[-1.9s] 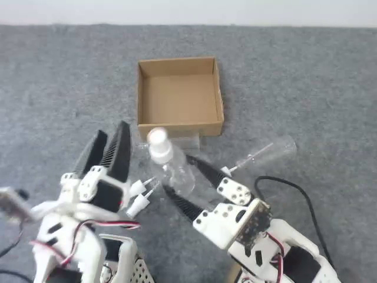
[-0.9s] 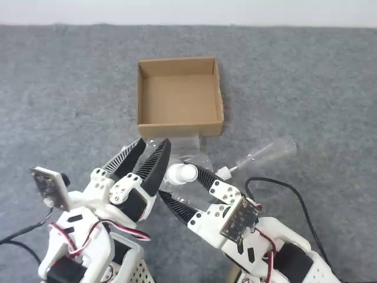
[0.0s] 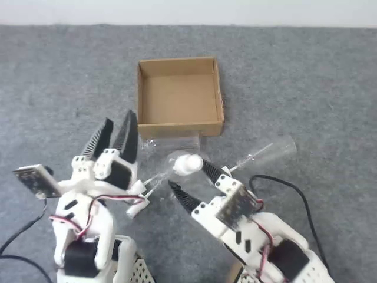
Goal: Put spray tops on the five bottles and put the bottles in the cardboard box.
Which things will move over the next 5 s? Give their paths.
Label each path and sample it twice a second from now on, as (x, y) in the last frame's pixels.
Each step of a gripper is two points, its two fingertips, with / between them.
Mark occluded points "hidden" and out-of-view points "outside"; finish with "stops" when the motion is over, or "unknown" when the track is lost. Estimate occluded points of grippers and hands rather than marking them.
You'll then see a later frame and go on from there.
clear bottle with white spray top: (183, 165) (187, 160) (197, 148) (194, 129) (174, 103) (163, 83) (157, 72) (154, 67) (151, 62) (150, 63) (151, 66)
left gripper: (108, 118)/(131, 110) (97, 119)/(118, 109) (88, 128)/(109, 117) (93, 138)/(112, 128) (95, 140)/(114, 130) stops
right gripper: (168, 181)/(197, 157) (175, 176)/(203, 155) (183, 161)/(217, 144) (178, 142)/(213, 120) (160, 119)/(192, 99) (150, 99)/(178, 78) (146, 88)/(172, 68) (145, 82)/(170, 65) (143, 76)/(167, 62) (143, 77)/(165, 65) (142, 78)/(165, 68)

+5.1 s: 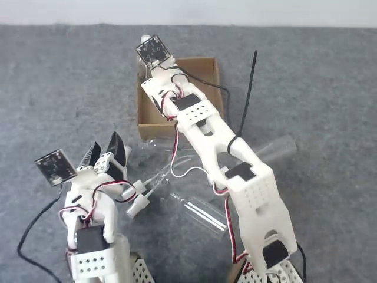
clear bottle with white spray top: (151, 66) (152, 64) (157, 65) (157, 65) (157, 65) (157, 65) (157, 65) (158, 66) (164, 71) (167, 74) (167, 74)
cardboard box: (180, 97) (180, 97) (180, 97) (180, 97) (180, 97) (180, 97) (180, 97) (180, 98) (185, 105) stops
clear plastic bottle: (171, 145) (171, 145) (171, 145) (171, 145) (171, 145) (171, 145) (171, 145) (171, 146) (173, 153) stops
clear plastic bottle: (184, 172) (184, 172) (184, 172) (184, 172) (184, 172) (184, 172) (184, 172) (184, 173) (184, 178) stops
right gripper: (142, 78)/(166, 68) (141, 77)/(166, 68) (148, 81)/(171, 72) (151, 85)/(177, 75) (161, 91)/(184, 81) (175, 98)/(195, 90) (187, 108)/(204, 101) (194, 122)/(209, 119) (202, 130)/(214, 128) (208, 134)/(219, 130) (207, 130)/(219, 126)

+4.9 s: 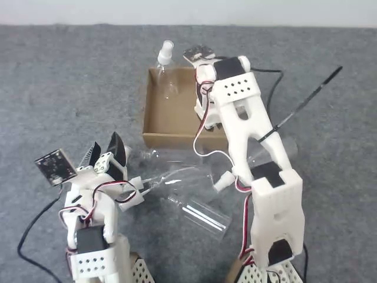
clear plastic bottle: (201, 217) (201, 217) (201, 217) (201, 217) (201, 217) (201, 217) (201, 217) (200, 216) (203, 211) (207, 206) (216, 190)
left gripper: (95, 141)/(114, 131) (84, 144)/(102, 133) (84, 144)/(102, 133) (84, 144)/(102, 133) (84, 144)/(102, 133) (84, 144)/(102, 133) (83, 144)/(101, 133) (84, 144)/(102, 133) (84, 144)/(103, 133) (84, 143)/(103, 134) (80, 140)/(103, 133)
right gripper: (209, 130)/(220, 127) (199, 130)/(212, 124) (193, 160)/(206, 152) (186, 193)/(203, 179) (184, 217)/(200, 197) (182, 221)/(198, 198) (182, 223)/(198, 199) (184, 222)/(198, 200) (186, 217)/(201, 196) (188, 211)/(205, 189) (194, 194)/(214, 174)

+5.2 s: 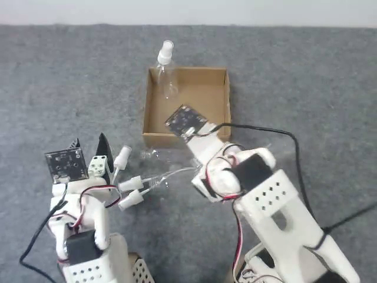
clear plastic bottle: (220, 182) (227, 173) (226, 172) (226, 172) (226, 172) (226, 172) (226, 172) (225, 171) (225, 171) (224, 170) (220, 166)
white spray top with tube: (119, 167) (119, 167) (119, 167) (119, 167) (119, 167) (119, 166) (115, 163) (107, 157) (103, 154) (99, 151) hidden
left gripper: (77, 138)/(102, 133) (77, 140)/(103, 139) (80, 150)/(105, 147) (91, 164)/(117, 163) (99, 162)/(122, 165) (106, 160)/(127, 168) (109, 160)/(125, 167) (106, 158)/(116, 163) (101, 155)/(112, 159) (97, 149)/(108, 152) (97, 131)/(111, 133)
right gripper: (197, 184)/(220, 165) (202, 169)/(227, 152) (201, 167)/(226, 150) (200, 166)/(226, 150) (200, 166)/(226, 150) (200, 166)/(226, 150) (200, 166)/(226, 150) (200, 166)/(226, 150) (200, 166)/(225, 149) (200, 165)/(225, 148) (199, 161)/(223, 144)

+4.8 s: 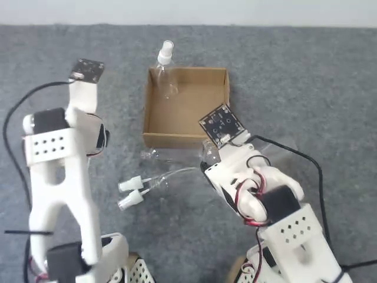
clear plastic bottle: (221, 167) (217, 164) (213, 161) (210, 158) (196, 168) (191, 171) stops
white spray top with tube: hidden hidden hidden (124, 99) (121, 107) (134, 118) (142, 120) (154, 131) (168, 146) (176, 155) (176, 155)
left gripper: (94, 139)/(107, 141) (101, 120)/(116, 120) (107, 100)/(126, 98) (114, 85)/(137, 82) (107, 96)/(133, 90) (119, 107)/(145, 103) (129, 108)/(154, 105) (142, 112)/(168, 111) (156, 117)/(183, 119) (154, 116)/(177, 118) (114, 104)/(135, 101)
right gripper: (201, 162)/(225, 146) (197, 160)/(221, 143) (193, 158)/(217, 140) (190, 156)/(215, 137) (176, 169)/(197, 148) (172, 173)/(192, 150) stops

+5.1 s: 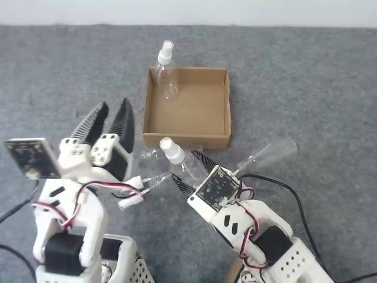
clear plastic bottle: (191, 171) (191, 171) (191, 171) (192, 170) (194, 170) (197, 172) (195, 171) (190, 169) (190, 169) (196, 164) (204, 157)
white spray top with tube: (176, 155) (176, 155) (176, 155) (179, 154) (187, 153) (194, 157) (193, 160) (188, 163) (188, 163) (194, 158) (203, 150)
left gripper: (105, 101)/(126, 97) (107, 116)/(123, 110) (119, 116)/(124, 116) (145, 124)/(151, 124) (168, 131)/(173, 132) (177, 133)/(181, 135) (170, 131)/(174, 133) (133, 131)/(137, 131) (85, 139)/(90, 138) (88, 146)/(93, 146) (90, 147)/(94, 146)
right gripper: (171, 173)/(191, 150) (171, 173)/(191, 150) (171, 173)/(191, 150) (173, 172)/(193, 150) (175, 171)/(197, 149) (176, 171)/(200, 149) (175, 173)/(197, 150) (172, 174)/(192, 151) (172, 174)/(192, 151) (177, 168)/(199, 146) (185, 158)/(209, 138)

